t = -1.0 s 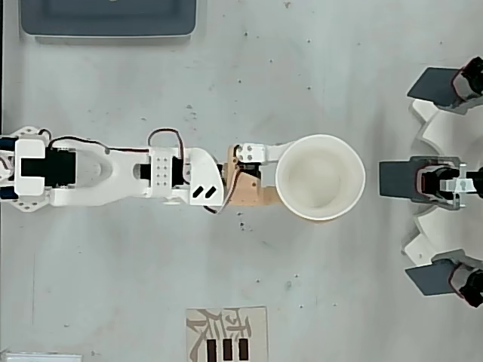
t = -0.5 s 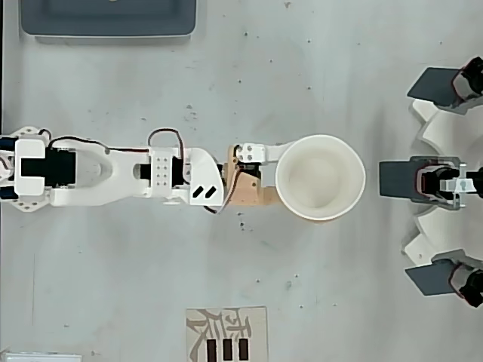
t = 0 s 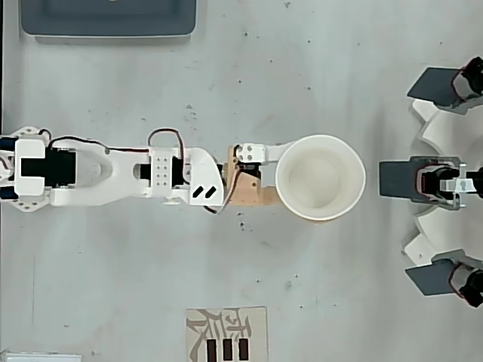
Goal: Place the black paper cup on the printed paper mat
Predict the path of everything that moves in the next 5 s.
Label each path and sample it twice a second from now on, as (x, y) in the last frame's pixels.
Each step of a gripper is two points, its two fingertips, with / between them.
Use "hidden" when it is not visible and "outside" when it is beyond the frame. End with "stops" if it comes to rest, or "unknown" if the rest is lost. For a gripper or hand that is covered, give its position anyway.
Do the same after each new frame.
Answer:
black paper cup with white interior: (318, 178) (307, 178) (271, 179) (240, 205) (209, 232) (189, 279) (191, 332) (211, 358) (222, 360) (227, 360) (228, 360)
gripper: (321, 182)/(322, 178) (311, 182)/(311, 177) (275, 184)/(275, 179) (235, 198)/(236, 193) (214, 231)/(215, 226) (191, 284)/(193, 281) (196, 332)/(198, 329) outside outside outside outside

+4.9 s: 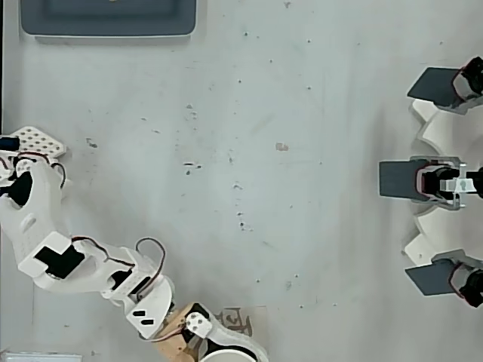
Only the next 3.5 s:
gripper: outside outside/(247, 357) outside/(227, 337) outside/(199, 337) (184, 308)/(195, 289) (213, 228)/(215, 220) (249, 165)/(249, 157) (292, 162)/(292, 155)

